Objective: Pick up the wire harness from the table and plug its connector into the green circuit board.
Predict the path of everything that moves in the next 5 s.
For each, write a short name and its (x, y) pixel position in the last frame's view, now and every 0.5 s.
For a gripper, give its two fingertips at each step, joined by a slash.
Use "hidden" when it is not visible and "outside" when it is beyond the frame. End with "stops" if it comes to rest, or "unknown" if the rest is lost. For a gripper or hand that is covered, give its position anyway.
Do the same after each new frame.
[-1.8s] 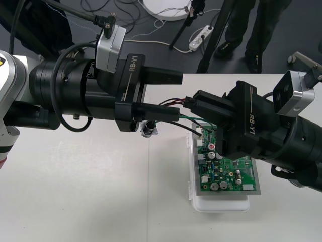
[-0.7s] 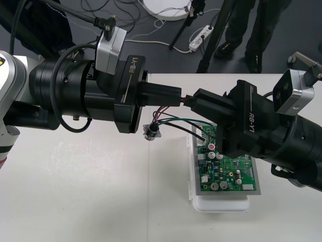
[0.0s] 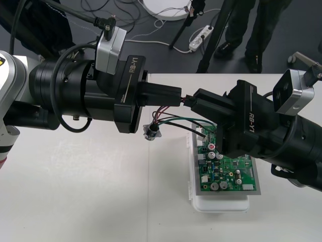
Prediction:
wire harness: (174, 119) (173, 118) (173, 118) (162, 116) (147, 118) (131, 135) (127, 149) (126, 161) (134, 166) (149, 168) (156, 163)
robot's left gripper: (177, 102)/(178, 102) (178, 102)/(178, 101) (177, 102)/(177, 101) (164, 97)/(164, 97) (144, 100)/(144, 100) (124, 121)/(124, 120) (117, 136)/(117, 136) (113, 149)/(113, 148) (124, 166)/(124, 165) (143, 164)/(143, 164) (153, 159)/(153, 158)
robot's right gripper: (193, 101)/(194, 97) (190, 120)/(197, 80) (190, 124)/(198, 77) (196, 121)/(204, 74) (220, 123)/(229, 76) (243, 142)/(250, 101) (274, 175)/(272, 137) (295, 175)/(292, 141) (293, 174)/(288, 141) (279, 169)/(275, 137) (262, 171)/(261, 140)

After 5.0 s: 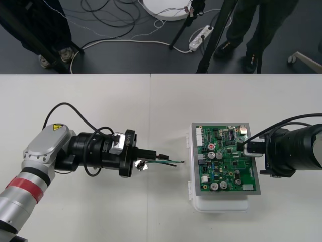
wire harness: (156, 163) (165, 159) (169, 158) (174, 162) (176, 163) stops
robot's left gripper: (153, 159)/(153, 158) (164, 157)/(164, 156) (169, 155)/(169, 154) (178, 161)/(178, 161) (180, 165)/(180, 164) (183, 163)/(183, 162) (183, 163)/(183, 163) (183, 166)/(183, 165) stops
robot's right gripper: (262, 171)/(261, 140) (259, 174)/(257, 143) (255, 174)/(252, 143) (253, 176)/(250, 144) stops

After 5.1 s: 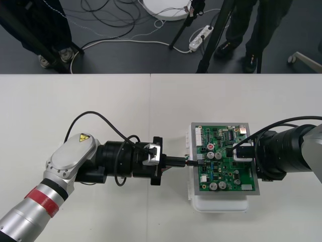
robot's left gripper: (181, 166)/(182, 165) (182, 165)/(182, 164) (183, 164)/(183, 163) (183, 164)/(183, 163) (185, 165)/(185, 165) (187, 166)/(187, 165) (186, 166)/(186, 165) (187, 177)/(185, 147) (179, 180)/(178, 145) (144, 179)/(142, 145) (92, 173)/(92, 140)
robot's right gripper: (253, 175)/(249, 143) (253, 175)/(249, 143) (253, 175)/(249, 143) (253, 174)/(249, 143) (252, 174)/(249, 143) (252, 174)/(249, 143) (252, 174)/(249, 142) (252, 172)/(250, 141) (256, 165)/(256, 134) (290, 168)/(295, 136) (308, 162)/(317, 130)

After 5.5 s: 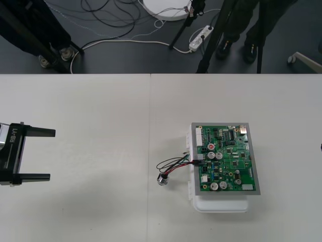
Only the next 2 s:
robot's left gripper: (48, 176)/(54, 138) (22, 179)/(37, 137) (8, 180)/(26, 134) stops
robot's right gripper: (319, 146)/outside outside outside outside outside

